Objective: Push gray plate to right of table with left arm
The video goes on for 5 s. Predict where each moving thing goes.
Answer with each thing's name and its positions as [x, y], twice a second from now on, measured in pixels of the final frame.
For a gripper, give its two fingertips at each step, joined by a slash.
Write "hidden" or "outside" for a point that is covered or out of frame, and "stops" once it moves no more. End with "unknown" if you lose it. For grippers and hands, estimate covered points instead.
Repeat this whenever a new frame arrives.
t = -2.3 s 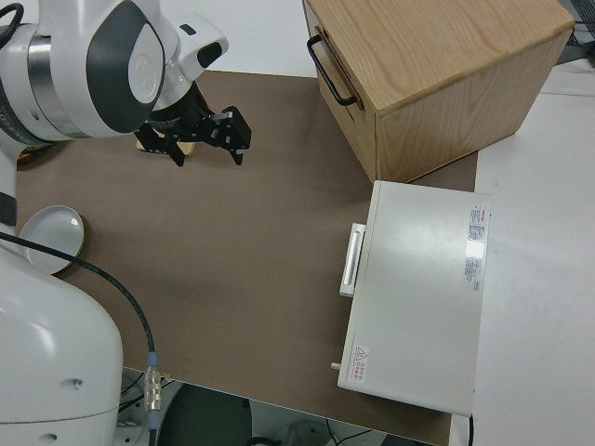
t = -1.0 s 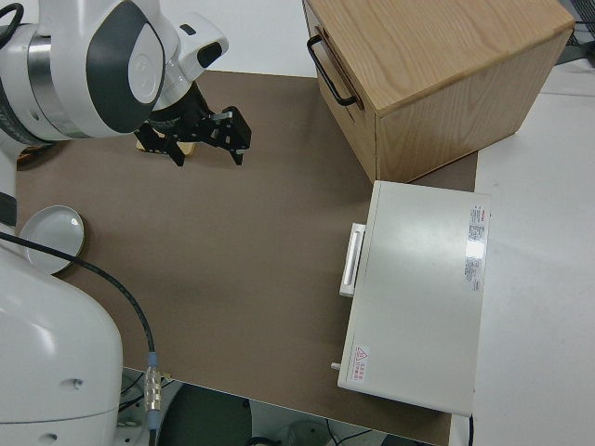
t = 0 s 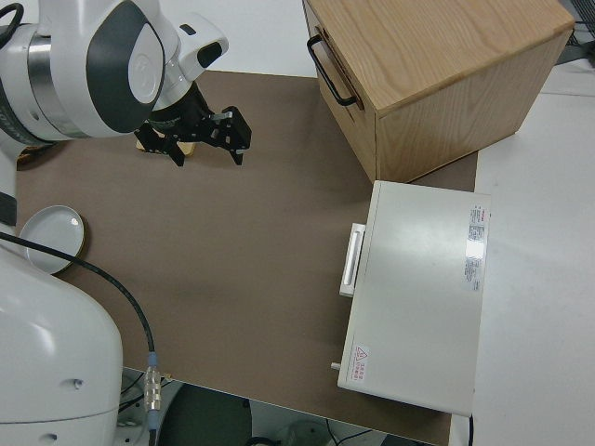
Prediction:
gray plate: [50, 240] [50, 240] [50, 240] [50, 240] [50, 240] [50, 240] [50, 240] [59, 240] [75, 239] [90, 239] [115, 240]
left gripper: outside outside outside outside [34, 240]/[6, 254] [31, 241]/[12, 251] [28, 242]/[19, 248] [35, 244]/[30, 248] [49, 247]/[44, 251] [63, 249]/[58, 253] [88, 253]/[83, 257]

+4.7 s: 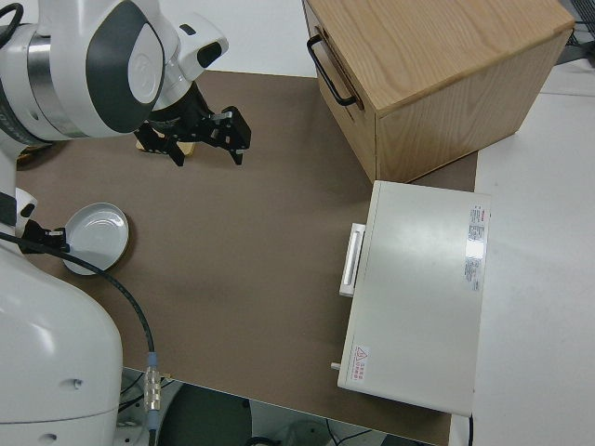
gray plate: [95, 239] [126, 241] [143, 242] [156, 243] [169, 244] stops
left gripper: [68, 250]/[63, 254] [98, 255]/[93, 258] [118, 255]/[109, 262] [136, 255]/[121, 265] [154, 255]/[134, 268] [153, 249]/[121, 262] [107, 229]/[71, 244] [49, 207]/[12, 222] outside outside outside

